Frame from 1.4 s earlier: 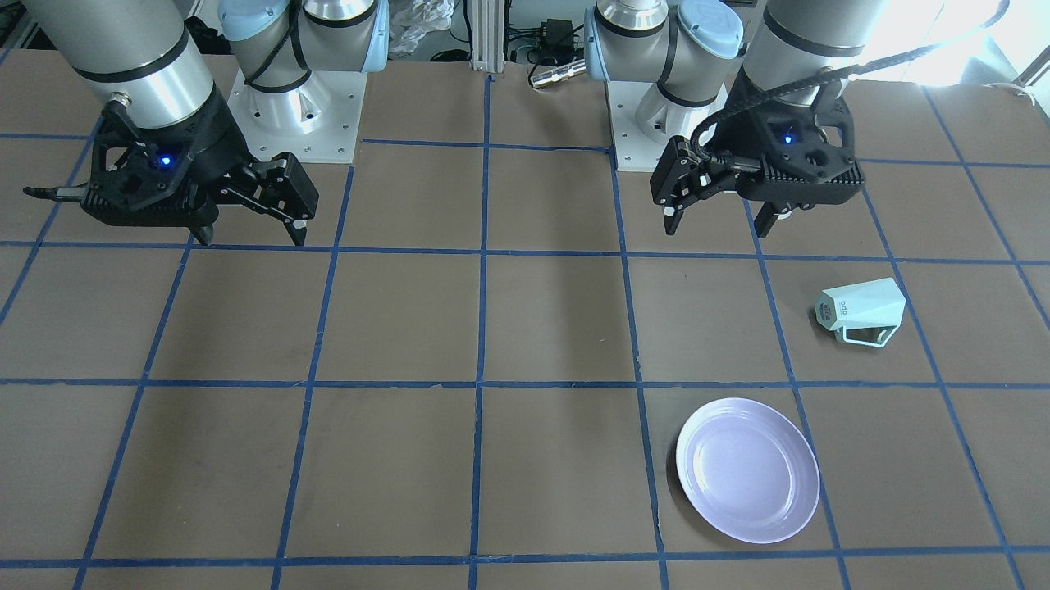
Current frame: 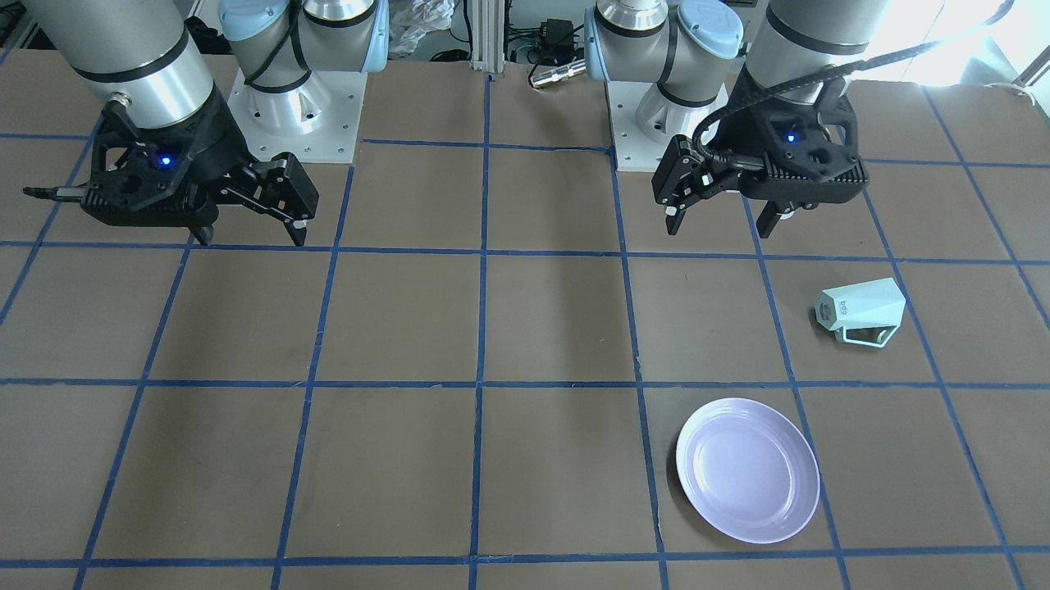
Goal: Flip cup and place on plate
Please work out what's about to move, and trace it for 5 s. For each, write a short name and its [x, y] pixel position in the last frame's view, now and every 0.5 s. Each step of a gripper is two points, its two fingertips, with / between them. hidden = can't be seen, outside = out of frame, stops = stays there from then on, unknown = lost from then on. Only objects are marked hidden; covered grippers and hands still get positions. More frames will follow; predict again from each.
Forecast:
robot's left gripper: [753, 234]/[670, 231] [757, 234]/[674, 231] [810, 232]/[727, 230] [907, 226]/[829, 223] [971, 224]/[902, 217] [994, 247]/[939, 234] [984, 267]/[946, 254] [961, 277]/[937, 263] [932, 290]/[919, 275] [903, 299]/[900, 283] [880, 299]/[883, 283]

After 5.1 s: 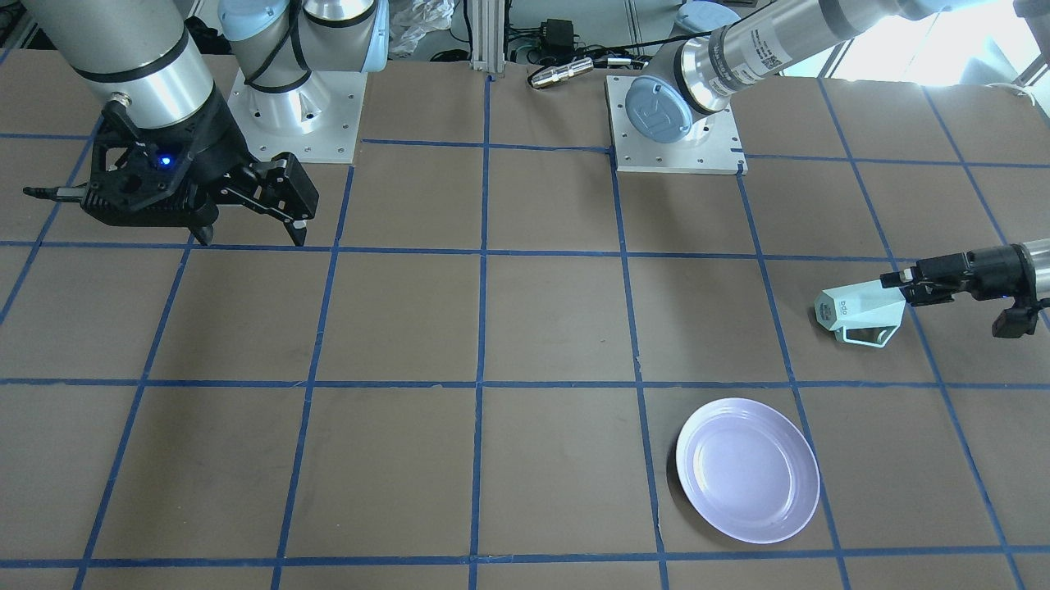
mint green faceted cup: [861, 310] [872, 307] [883, 303] [882, 316] [863, 352] [843, 388] [799, 422] [765, 448] [758, 455] stops
robot's left gripper: [879, 299]/[882, 282] [867, 291]/[869, 283] [877, 283]/[877, 282] [900, 278]/[900, 277] [880, 305]/[878, 304] [825, 357]/[822, 356] [788, 399]/[785, 398] [748, 428]/[744, 427] [740, 434]/[737, 433] [742, 435]/[738, 433] [763, 440]/[727, 424]

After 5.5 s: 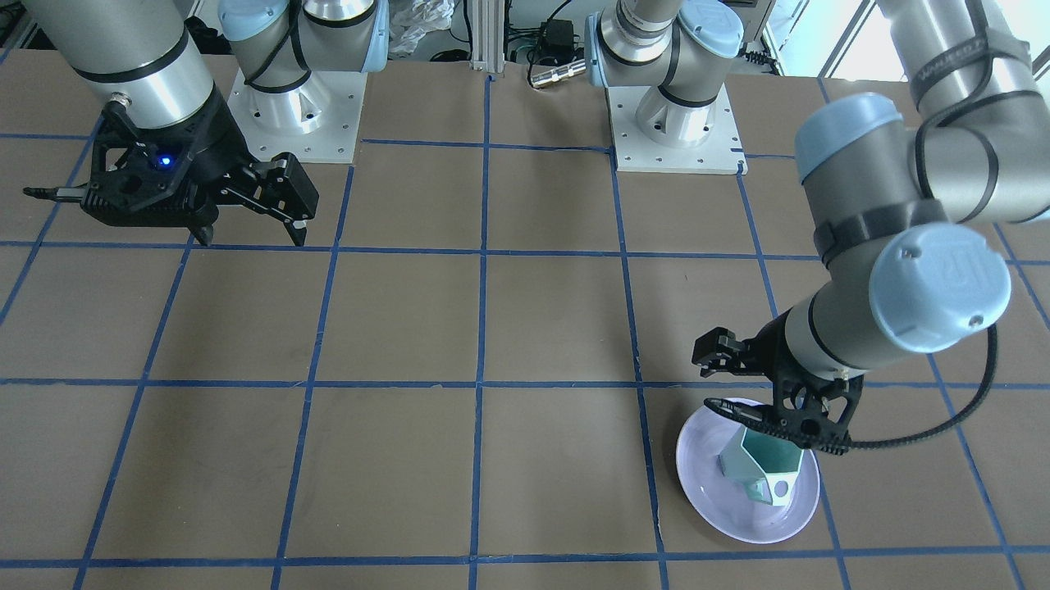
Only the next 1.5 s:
robot's left gripper: [773, 392]/[704, 371] [754, 300]/[681, 286] [754, 228]/[678, 220] [742, 209]/[666, 206]

